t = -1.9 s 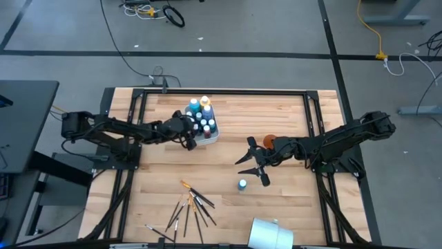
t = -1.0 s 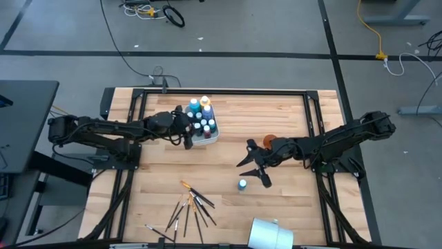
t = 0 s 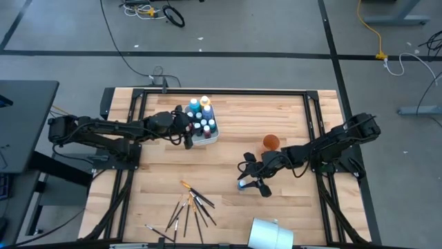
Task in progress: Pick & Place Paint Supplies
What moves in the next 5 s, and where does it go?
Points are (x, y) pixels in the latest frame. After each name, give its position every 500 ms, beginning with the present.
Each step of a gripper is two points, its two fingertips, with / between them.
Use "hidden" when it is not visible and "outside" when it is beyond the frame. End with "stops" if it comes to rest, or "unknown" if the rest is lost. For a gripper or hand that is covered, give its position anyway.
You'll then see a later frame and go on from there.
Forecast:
small blue paint bottle: (242, 185) (240, 183) (224, 156) (212, 134) (214, 133) stops
robot's left gripper: (201, 120)/(204, 128) (201, 120)/(204, 128) (201, 120)/(204, 128) (201, 120)/(204, 128) (201, 120)/(204, 128) (201, 120)/(204, 128) (201, 120)/(204, 128) (202, 122)/(204, 130) (204, 127)/(205, 135) (201, 161)/(196, 168) (189, 176)/(186, 184)
robot's right gripper: (241, 188)/(238, 180) (239, 185)/(237, 180) (220, 152)/(220, 146) (208, 134)/(211, 128) (211, 133)/(213, 129) (211, 132)/(213, 127) (209, 131)/(212, 123) (206, 136)/(208, 128) (210, 158)/(210, 148) (213, 172)/(212, 163) (213, 173)/(212, 164)

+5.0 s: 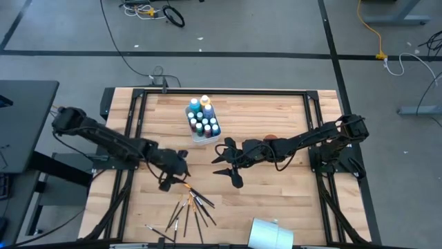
thick paintbrush with orange bristles: (198, 193) (198, 193) (207, 183) (216, 172) (221, 168) (223, 167) (224, 164) (224, 160) (235, 147) (259, 139) (262, 136)
robot's left gripper: (190, 176)/(187, 183) (185, 180)/(182, 187) (185, 178)/(185, 178) (201, 161)/(200, 161) (209, 155)/(209, 155) (212, 153)/(212, 153) (213, 152)/(213, 152) (213, 152)/(212, 153) (211, 140)/(211, 143) (207, 137)/(207, 141) (208, 142)/(208, 145)
robot's right gripper: (213, 173)/(212, 164) (213, 173)/(212, 164) (213, 172)/(212, 163) (211, 163)/(211, 153) (212, 155)/(213, 147) (213, 159)/(213, 152) (213, 156)/(213, 155) (214, 154)/(214, 154) (225, 137)/(225, 137) (252, 127)/(252, 126) (252, 132)/(252, 131)

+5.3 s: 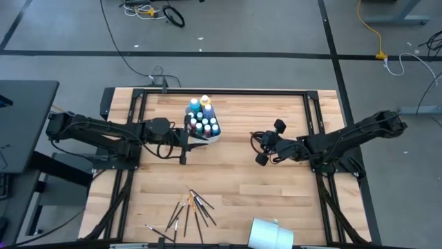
long thin black paintbrush: (201, 197) (201, 197) (201, 197) (201, 197) (201, 197) (201, 196) (204, 192) (210, 185) (215, 179) (222, 170) (224, 163)
robot's left gripper: (208, 140)/(208, 144) (208, 140)/(208, 144) (207, 148)/(206, 152) (200, 166)/(197, 172) (188, 180)/(186, 186) (190, 184)/(188, 189) (192, 181)/(192, 181) (196, 177)/(196, 177) (203, 166)/(202, 167) (211, 157)/(211, 157) (213, 149)/(213, 149)
robot's right gripper: (252, 136)/(253, 135) (252, 137)/(253, 134) (245, 131)/(247, 125) (240, 137)/(242, 129) (239, 138)/(242, 130) (239, 138)/(242, 130) (239, 138)/(242, 130) (239, 138)/(242, 130) (238, 149)/(239, 141) (237, 147)/(237, 142) (226, 152)/(226, 147)

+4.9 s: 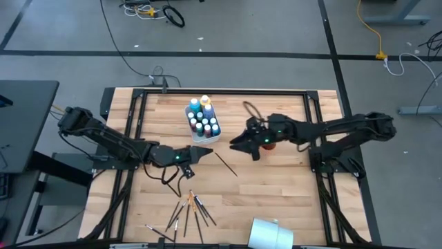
small blue paint bottle: (215, 130) (215, 130) (215, 130) (215, 130) (215, 130) (215, 130) (215, 130) (213, 132) (211, 135) stops
long thin black paintbrush: (225, 163) (218, 160) (215, 161) (212, 163) (212, 163) (210, 160) (209, 164) (206, 167) (203, 170) stops
robot's left gripper: (213, 150)/(213, 150) (213, 147)/(213, 147) (210, 149)/(210, 149) (207, 164)/(205, 167) (215, 154)/(209, 162) (209, 158)/(206, 161) (202, 163)/(202, 164) (197, 165)/(196, 167) (186, 163)/(185, 168) (185, 168)/(184, 173) (185, 169)/(185, 170)
robot's right gripper: (230, 147)/(230, 143) (217, 158)/(217, 154) (219, 152)/(220, 148) (219, 148)/(221, 143) stops

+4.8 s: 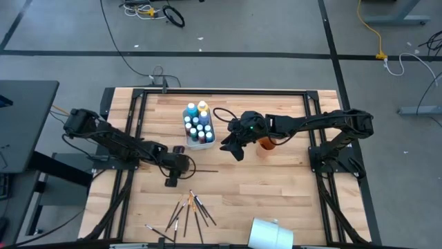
long thin black paintbrush: (201, 171) (202, 171) (210, 165) (213, 161) (215, 157) (218, 152) (224, 146) (236, 134) (253, 134) (260, 133) (261, 139)
robot's left gripper: (184, 168)/(184, 172) (187, 166)/(187, 166) (195, 156)/(195, 156) (204, 144)/(204, 144) (205, 141)/(205, 141) (205, 138)/(205, 138) (206, 139)/(205, 140) (198, 134)/(199, 139) (196, 148)/(195, 154) stops
robot's right gripper: (220, 149)/(221, 143) (219, 149)/(220, 144) (216, 157)/(217, 153) (215, 156)/(216, 152) (214, 154)/(214, 151) (214, 151)/(214, 150) (215, 148)/(215, 148) (233, 127)/(233, 126) (252, 134)/(252, 134) (259, 133)/(259, 133) (259, 139)/(260, 135)

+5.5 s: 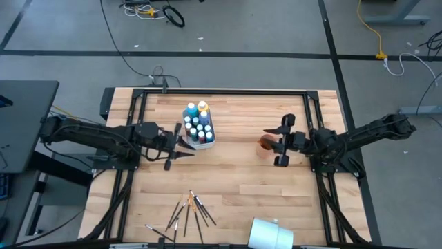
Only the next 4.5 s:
black paintbrush with silver ferrule: (200, 203) (200, 203) (200, 203) (200, 203) (205, 196) (210, 189) (212, 180) (213, 173) (214, 169) (216, 166)
thin paintbrush with gold ferrule: (200, 211) (200, 211) (200, 211) (198, 210) (197, 204) (200, 196) (202, 185) (202, 179) (203, 175) (204, 170)
black paintbrush with silver ferrule: (205, 210) (205, 210) (205, 210) (208, 209) (218, 205) (223, 203) stops
robot's left gripper: (196, 150)/(194, 155) (197, 171)/(195, 178) (194, 184)/(190, 191) (194, 186)/(191, 192) (195, 183)/(195, 183) (200, 176)/(200, 176) (201, 168)/(201, 168) (201, 162)/(201, 162) (202, 158)/(202, 158) (204, 155)/(204, 155)
robot's right gripper: (262, 138)/(264, 130) (258, 142)/(259, 132) (258, 141)/(259, 132) (258, 141)/(259, 132) (258, 142)/(259, 132) (258, 141)/(260, 131) (238, 146)/(238, 137) (212, 156)/(214, 149) (210, 159)/(212, 153) (209, 161)/(211, 155)

